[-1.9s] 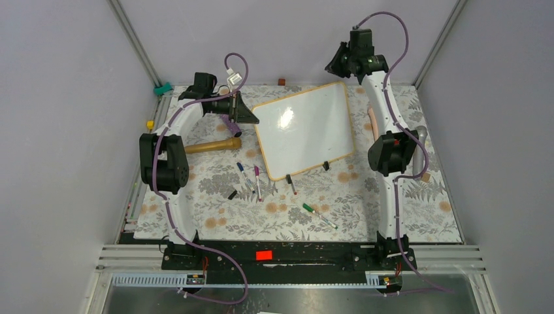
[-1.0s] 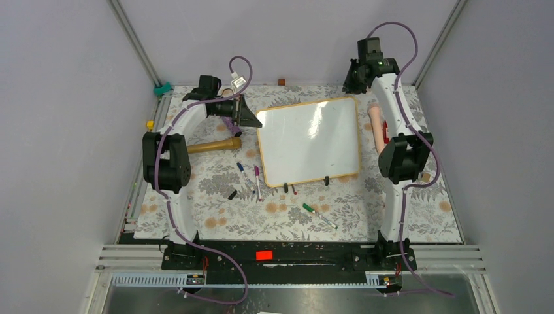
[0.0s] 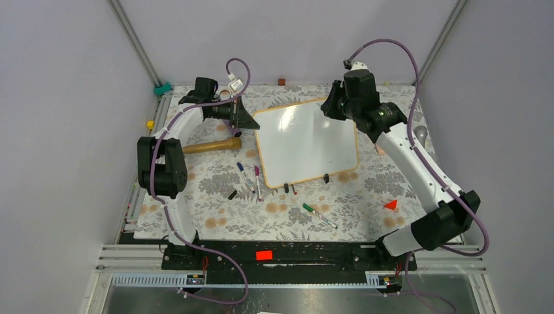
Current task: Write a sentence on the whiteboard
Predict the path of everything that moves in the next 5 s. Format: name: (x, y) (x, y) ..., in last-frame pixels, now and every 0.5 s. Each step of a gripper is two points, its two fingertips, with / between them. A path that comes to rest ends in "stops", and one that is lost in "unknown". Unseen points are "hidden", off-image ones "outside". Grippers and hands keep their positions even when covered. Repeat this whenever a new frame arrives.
robot's right gripper: (323, 107)/(325, 108) (310, 116)/(313, 116) (305, 115)/(307, 114) (308, 113)/(311, 113) (306, 116)/(309, 115) (292, 115)/(295, 114) (292, 118)/(295, 118) (292, 119)/(295, 118) (279, 111)/(282, 110) (271, 120)/(274, 119) (270, 121)/(272, 120)

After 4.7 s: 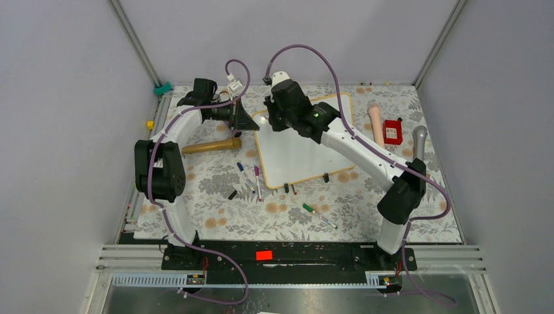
robot's right gripper: (270, 121)/(273, 120) (270, 120)/(273, 120) (273, 127)/(275, 126) (274, 127)/(277, 126) (276, 118)/(279, 117) (275, 119)/(278, 119) (276, 121)/(279, 120) (275, 127)/(277, 126) (274, 129)/(277, 128) (277, 137)/(279, 136) (283, 129)/(286, 128)

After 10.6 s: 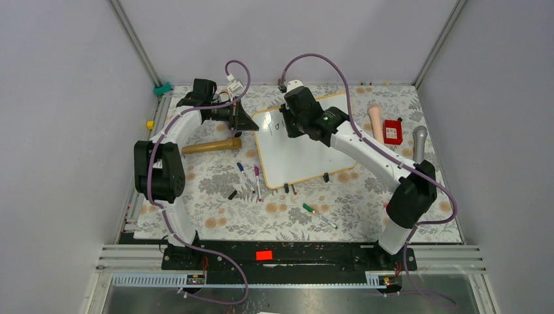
robot's right gripper: (288, 128)/(291, 127) (292, 128)/(295, 127) (293, 123)/(296, 123) (293, 124)/(296, 123) (293, 127)/(296, 126) (295, 129)/(298, 128) (295, 118)/(298, 117) (292, 113)/(294, 112) (292, 113)/(294, 112) (293, 115)/(296, 114) (300, 121)/(303, 120)

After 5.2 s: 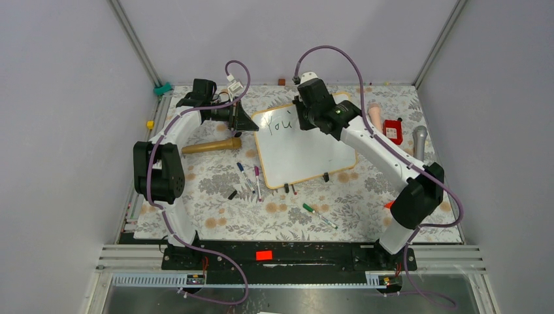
robot's right gripper: (302, 121)/(304, 120) (301, 118)/(303, 117) (301, 119)/(303, 118) (303, 126)/(306, 125) (300, 119)/(303, 118) (302, 118)/(304, 117) (305, 116)/(307, 116) (309, 117)/(312, 116) stops

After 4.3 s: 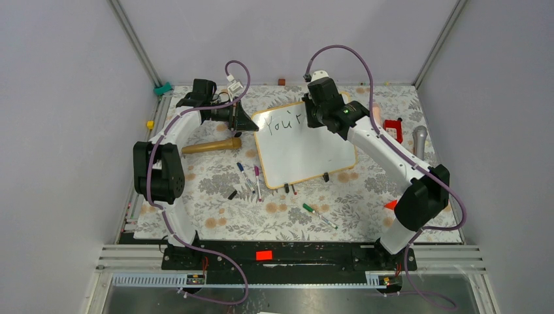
robot's left gripper: (259, 128)/(259, 129) (259, 128)/(259, 129) (258, 128)/(259, 129) (258, 128)/(259, 129) (258, 128)/(259, 129) (258, 128)/(259, 129) (258, 128)/(258, 128) (256, 137)/(260, 141) (249, 140)/(259, 143) (246, 139)/(258, 141) (245, 143)/(257, 143)
robot's right gripper: (310, 118)/(312, 118) (313, 117)/(315, 116) (312, 112)/(314, 111) (310, 116)/(312, 116) (312, 121)/(314, 121) (315, 120)/(317, 119) (323, 116)/(326, 115) (327, 122)/(330, 121) (328, 120)/(330, 119) (326, 115)/(328, 115) (323, 118)/(325, 117)

